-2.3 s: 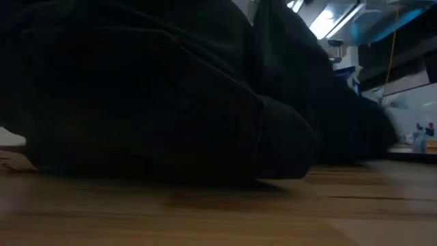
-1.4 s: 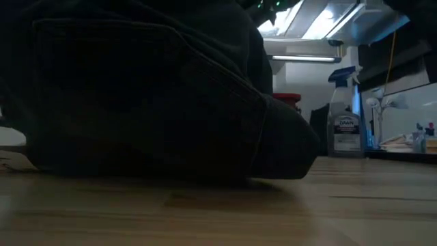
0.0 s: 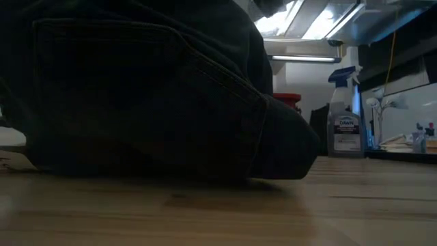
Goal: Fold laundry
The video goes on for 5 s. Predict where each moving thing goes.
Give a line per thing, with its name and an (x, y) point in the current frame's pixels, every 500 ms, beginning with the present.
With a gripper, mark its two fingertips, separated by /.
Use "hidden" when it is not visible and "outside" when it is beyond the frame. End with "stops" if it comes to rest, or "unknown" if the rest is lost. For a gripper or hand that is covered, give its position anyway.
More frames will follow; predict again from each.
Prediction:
dark blue jeans: (143, 89) (143, 89) (143, 91) (143, 85) (168, 77) (208, 70) (199, 75) (192, 90) (188, 96) stops
robot's right gripper: outside outside outside/(151, 12) (147, 13)/(147, 14) outside outside outside (186, 31)/(188, 37) outside/(217, 8) outside outside

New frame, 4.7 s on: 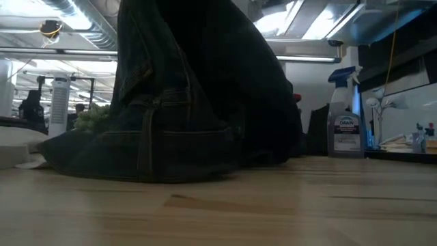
dark blue jeans: (188, 96) (188, 93) (188, 91) (180, 88) (139, 84) (125, 76) (157, 72) (192, 74) (201, 79) (211, 84) (223, 87)
robot's right gripper: outside outside outside/(185, 1) (155, 66)/(174, 78) outside outside outside outside outside outside outside

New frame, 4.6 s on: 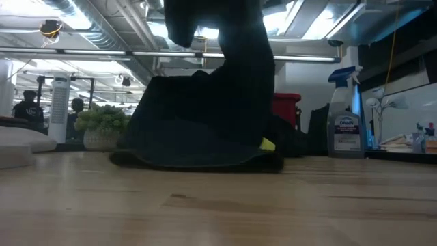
dark blue jeans: (213, 85) (226, 88) (236, 89) (239, 89) (240, 89) (241, 89) (242, 89) (241, 88) (237, 84) (227, 82) (217, 82)

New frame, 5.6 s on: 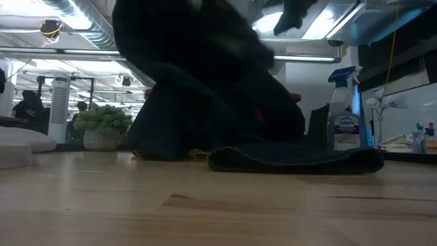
dark blue jeans: (215, 89) (212, 96) (212, 96) (212, 96) (212, 96) (212, 94) (215, 89) (225, 77) (229, 71) (228, 64) (226, 62)
robot's right gripper: (275, 27)/(276, 31) (269, 28)/(270, 31) (231, 21)/(234, 26) (206, 25)/(212, 33) (204, 28)/(215, 35) (214, 56)/(231, 54) (248, 1)/(248, 1) outside outside outside outside

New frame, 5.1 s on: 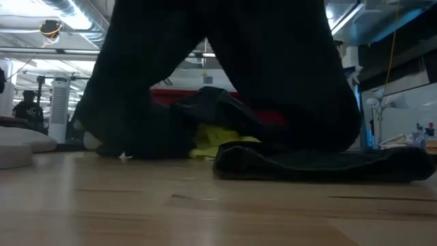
dark blue jeans: (225, 61) (226, 61) (227, 66) (223, 82) (235, 78) (253, 70) (259, 66) (256, 61) (253, 68) (256, 68) (229, 72)

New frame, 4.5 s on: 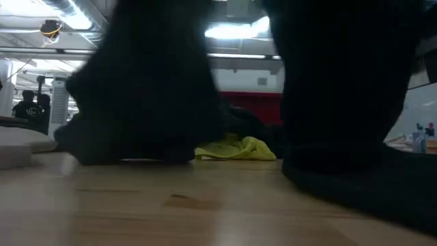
dark blue jeans: (256, 68) (229, 72) (223, 81) (219, 90) (221, 96) (224, 102) (224, 107) (222, 109) (219, 112) stops
robot's left gripper: outside outside outside outside outside (172, 12)/(172, 12) (174, 18)/(174, 18) stops
robot's right gripper: outside outside outside outside (281, 23)/(281, 23) (289, 49)/(289, 49) (295, 37)/(295, 37) outside/(290, 3) (267, 3)/(266, 14) (251, 42)/(252, 49) outside

